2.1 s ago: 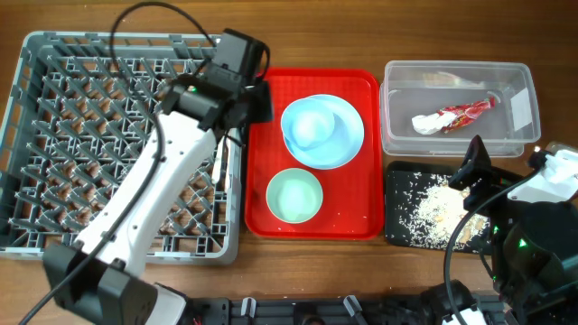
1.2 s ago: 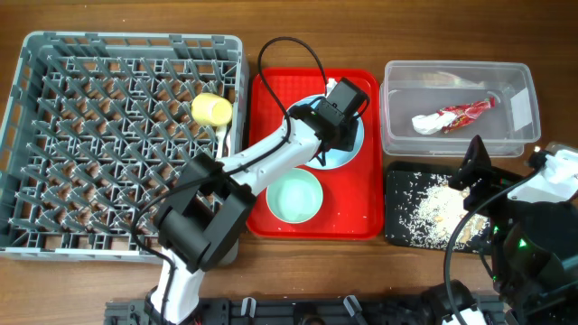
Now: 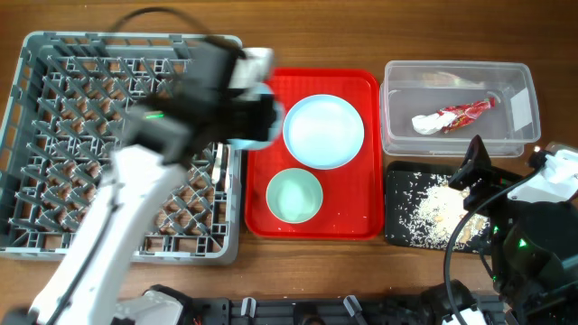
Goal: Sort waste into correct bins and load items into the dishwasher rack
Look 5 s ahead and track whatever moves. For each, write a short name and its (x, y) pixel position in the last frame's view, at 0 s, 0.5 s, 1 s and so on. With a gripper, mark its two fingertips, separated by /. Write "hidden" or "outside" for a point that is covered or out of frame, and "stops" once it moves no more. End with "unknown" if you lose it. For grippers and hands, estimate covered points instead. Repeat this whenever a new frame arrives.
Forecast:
light blue bowl: (255, 117) (208, 136) (190, 145) (185, 156) (179, 168) (173, 179) (168, 182) stops
robot's left gripper: (276, 116)/(276, 116) (200, 135)/(200, 135) (197, 135)/(197, 135) (178, 142)/(178, 142) (169, 161)/(177, 141) (144, 175)/(154, 146) (101, 165)/(122, 131) (130, 136)/(134, 132) (168, 182)/(168, 182) (141, 205)/(141, 205) (198, 165)/(198, 165)

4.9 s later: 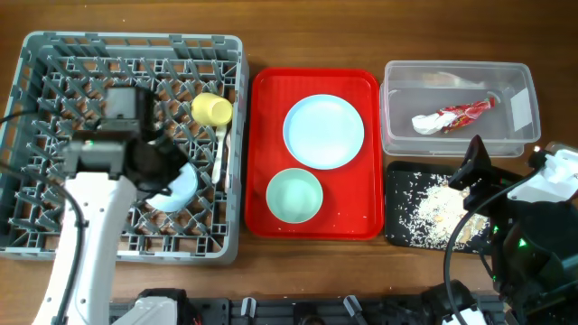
light green bowl: (294, 195) hidden hidden (291, 196) (289, 201) (298, 201) hidden (302, 201) (300, 202) (295, 190) (273, 119)
robot's left gripper: (173, 170)/(173, 170) (289, 176)/(292, 176) (323, 196)/(327, 197) (321, 195)/(325, 196) (310, 193)/(312, 194) (313, 214)/(315, 215) (301, 206)/(306, 208) (308, 204)/(323, 209) (320, 217)/(332, 222) (320, 217)/(320, 217) (294, 116)/(294, 116)

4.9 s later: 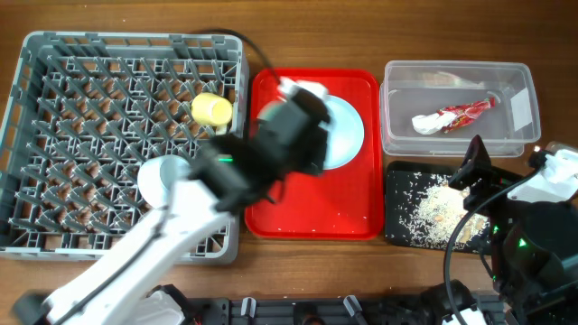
light green bowl: (282, 125) (238, 91) (196, 65) (181, 70) (172, 78) (171, 90) (171, 90) (172, 91) (175, 92) (172, 97) (170, 98)
robot's left gripper: (316, 140)/(316, 140) (200, 29)/(200, 29) (189, 56)/(189, 56) (164, 69)/(152, 47) (131, 65)/(114, 40) (135, 73)/(119, 40) (144, 80)/(164, 60) (174, 58)/(174, 58) (170, 81)/(170, 81) (170, 96)/(170, 96) (177, 64)/(180, 63)

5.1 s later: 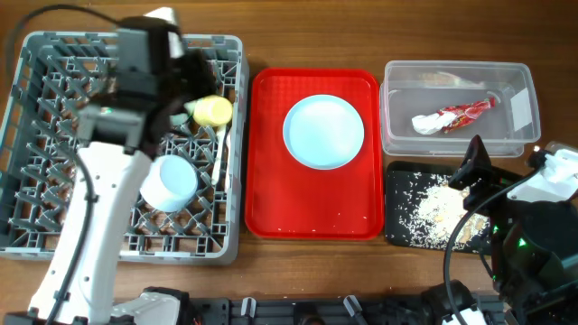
light blue plate: (323, 132) (323, 132) (323, 132) (323, 132) (323, 132) (319, 136) (310, 147) (314, 153) (322, 150) (317, 154) (318, 160)
robot's left gripper: (202, 67)/(206, 66) (305, 111)/(316, 112) (342, 132)/(353, 134) (347, 149)/(358, 153) (348, 156)/(359, 160) (349, 156)/(353, 157) (343, 160)/(343, 160) (282, 134)/(283, 134) (209, 139)/(217, 139) (307, 132)/(321, 137) (329, 161)/(343, 166)

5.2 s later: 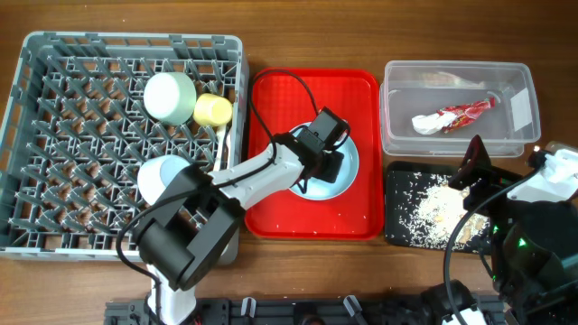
light blue plate: (319, 162) (318, 161) (317, 161) (316, 160) (316, 160) (311, 160) (251, 157) (158, 152) (145, 151) (139, 150) (137, 148)
robot's left gripper: (318, 162)/(331, 167) (302, 140)/(329, 150) (362, 165)/(365, 166) (354, 172)/(362, 176) (349, 174)/(358, 179) (351, 173)/(351, 173) (325, 136)/(325, 136) (172, 135)/(172, 135) (160, 137)/(160, 137) (132, 118)/(132, 118) (126, 111)/(126, 111)

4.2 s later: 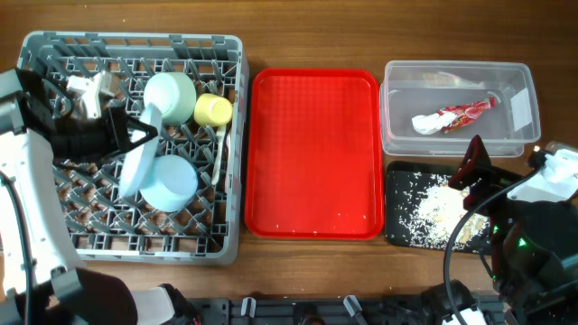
robot's left gripper: (154, 130)/(154, 130) (127, 108)/(127, 108) (126, 114)/(126, 114) (136, 122)/(136, 122) (125, 127)/(139, 106) (101, 107)/(121, 84) (169, 88)/(202, 79) (204, 85)/(251, 72) stops
robot's right gripper: (476, 138)/(538, 158) (476, 138)/(538, 158) (476, 138)/(538, 158) (476, 138)/(538, 158) (476, 138)/(538, 158) (476, 138)/(538, 158) (476, 138)/(538, 158) (476, 138)/(538, 158) (486, 141)/(547, 164) (487, 150)/(547, 158) (438, 154)/(490, 157)

